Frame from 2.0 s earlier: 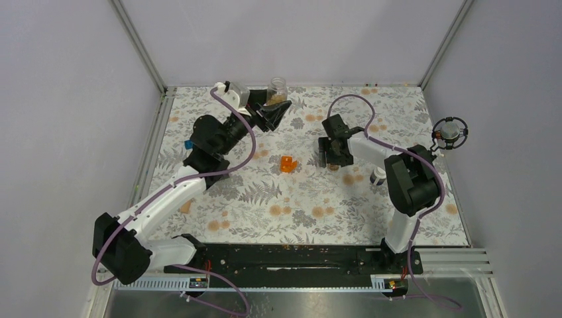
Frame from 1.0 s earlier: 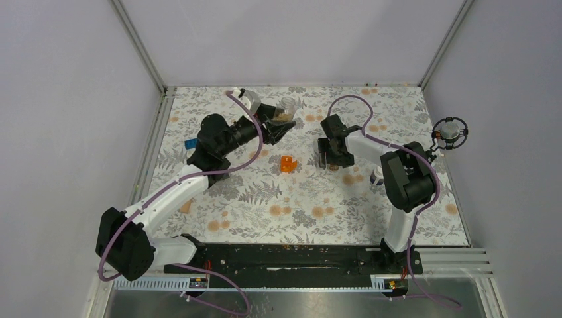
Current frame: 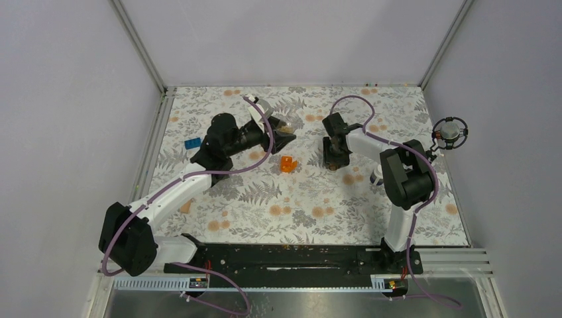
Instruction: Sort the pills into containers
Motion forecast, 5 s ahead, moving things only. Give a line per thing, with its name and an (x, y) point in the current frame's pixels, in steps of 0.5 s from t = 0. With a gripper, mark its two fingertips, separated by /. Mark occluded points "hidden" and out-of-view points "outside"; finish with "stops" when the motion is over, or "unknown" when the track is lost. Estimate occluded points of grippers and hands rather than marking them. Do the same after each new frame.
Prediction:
clear pill bottle: (291, 127) (289, 129) (292, 130) (291, 134) (294, 137) stops
orange-brown bottle cap: (333, 167) (320, 142) (310, 134) hidden hidden hidden hidden (310, 129) (311, 129) (306, 130) (306, 132)
robot's left gripper: (287, 124)/(295, 134) (283, 127)/(290, 140) (289, 128)/(295, 141) (292, 133)/(297, 147) (295, 135)/(299, 149) (295, 136)/(298, 151) (296, 134)/(301, 148) (299, 130)/(306, 143) (301, 135)/(308, 148) stops
robot's right gripper: (328, 166)/(338, 166) (314, 135)/(323, 134) (304, 130)/(311, 129) (302, 126)/(308, 124) (301, 132)/(307, 130) (302, 136)/(308, 134) (301, 133)/(308, 132) (300, 126)/(311, 128) (296, 118)/(315, 122) (303, 125)/(316, 121) (300, 127)/(308, 125)

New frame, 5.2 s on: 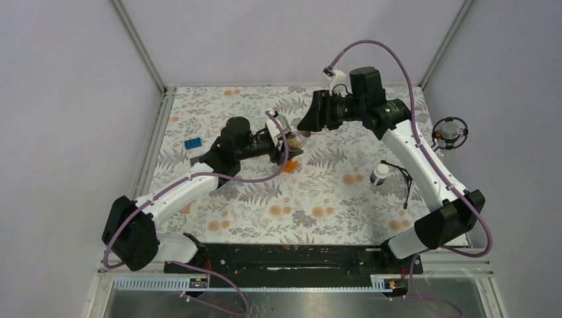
orange-brown bottle cap: (306, 133) (306, 133) (306, 128) (305, 129) (305, 129) (306, 126) (306, 126) (305, 126) (304, 124) stops
robot's left gripper: (297, 137)/(303, 150) (298, 136)/(303, 149) (298, 133)/(303, 146) (297, 133)/(303, 146) (297, 134)/(303, 147) (298, 130)/(303, 143) (297, 130)/(303, 143) (298, 131)/(303, 144) (297, 128)/(303, 142) (298, 129)/(303, 143) (295, 125)/(302, 139)
robot's right gripper: (297, 127)/(308, 125) (296, 128)/(306, 127) (306, 119)/(319, 121) (299, 116)/(314, 115) (297, 121)/(308, 119) (308, 115)/(326, 115) (294, 120)/(309, 115) (297, 115)/(310, 113) (306, 103)/(322, 106) (293, 119)/(304, 115) (298, 112)/(314, 109)

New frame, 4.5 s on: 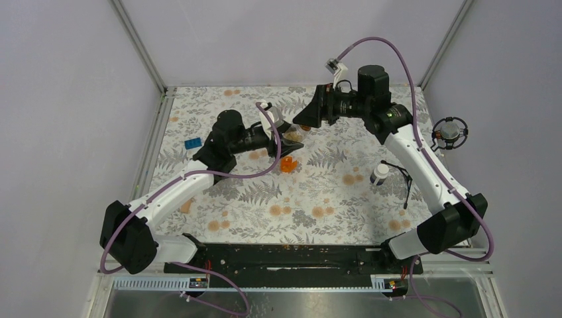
robot's left gripper: (298, 129)/(303, 143) (295, 125)/(302, 138) (294, 121)/(301, 135) (298, 128)/(303, 143) (299, 133)/(304, 147) (294, 126)/(301, 139) (298, 134)/(303, 148) (303, 142)/(305, 156) (303, 141)/(305, 154) (297, 130)/(303, 142) (301, 135)/(305, 149)
robot's right gripper: (293, 120)/(304, 116) (299, 110)/(316, 108) (303, 108)/(323, 106) (299, 125)/(309, 113) (301, 130)/(305, 125) (294, 114)/(307, 115) (295, 133)/(306, 120) (303, 147)/(308, 132) (303, 139)/(307, 131) (295, 113)/(311, 114) (301, 135)/(310, 124)

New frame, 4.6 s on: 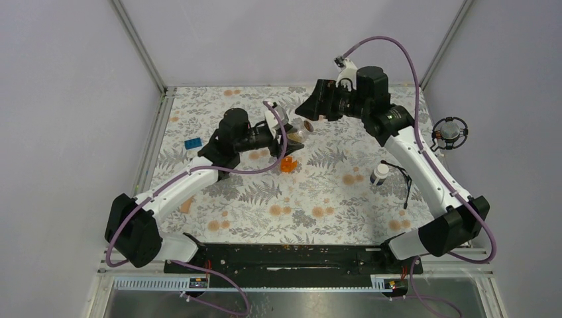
clear pill bottle: (299, 132) (298, 131) (297, 131) (303, 130) (326, 135) (339, 153) stops
orange-brown bottle cap: (308, 127) hidden hidden hidden hidden hidden (342, 144) (342, 144) hidden hidden hidden
robot's left gripper: (298, 131)/(304, 144) (301, 136)/(305, 150) (299, 127)/(305, 141) (296, 122)/(306, 141) (271, 117)/(292, 132) (248, 113)/(270, 113) (261, 151)/(279, 147) (274, 158)/(282, 154) (278, 158)/(284, 155) stops
robot's right gripper: (296, 111)/(312, 109) (303, 135)/(308, 129) (293, 122)/(307, 119) (293, 125)/(302, 124) (326, 130)/(339, 130) (333, 146)/(347, 146) (329, 134)/(347, 135) (311, 148)/(317, 149) (307, 158)/(311, 159) (305, 163)/(308, 164) (301, 165)/(305, 166)

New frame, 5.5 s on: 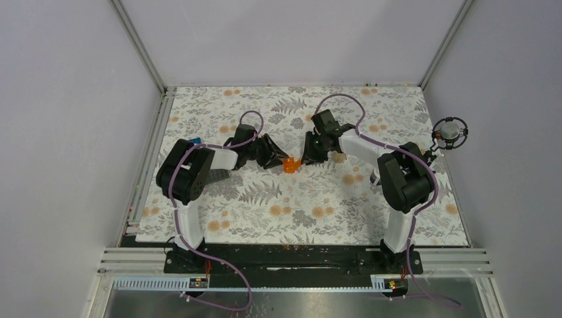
robot's left gripper: (282, 162)/(288, 156) (284, 162)/(289, 158) (285, 162)/(288, 159) (285, 162)/(288, 159) (285, 162)/(290, 158) (281, 166)/(285, 163) (282, 166)/(285, 164) (283, 166)/(285, 165) (283, 166)/(284, 165) (282, 162)/(284, 161) (255, 144)/(261, 140)
robot's right gripper: (302, 162)/(306, 163) (301, 163)/(306, 164) (298, 163)/(303, 164) (292, 166)/(299, 167) (292, 167)/(298, 168) (292, 167)/(298, 168) (292, 167)/(298, 168) (291, 167)/(297, 167) (291, 166)/(296, 167) (292, 165)/(298, 166) (284, 151)/(302, 152)

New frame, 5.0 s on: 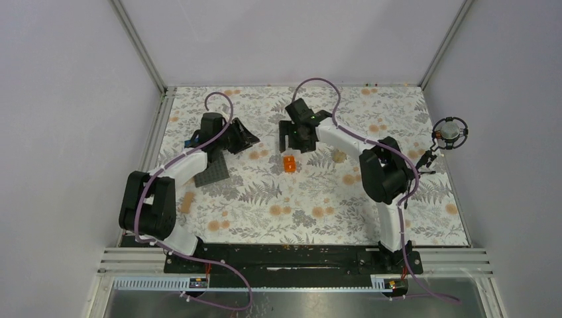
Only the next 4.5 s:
orange pill box: (289, 164) (289, 164) (289, 164) (289, 164) (283, 153) (280, 148) (278, 146) (276, 138) stops
robot's left gripper: (252, 144)/(259, 140) (240, 152)/(256, 142) (243, 154)/(258, 144) (251, 163)/(264, 153) (270, 161)/(281, 154) (279, 153)/(283, 150) (279, 150)/(281, 148) (273, 146)/(275, 144) stops
robot's right gripper: (282, 151)/(301, 151) (283, 161)/(300, 158) (284, 158)/(295, 157) (285, 159)/(295, 159) (278, 147)/(288, 147) (274, 141)/(285, 142) (274, 138)/(283, 140) (283, 130)/(292, 133) (280, 127)/(293, 130) (280, 132)/(284, 133)

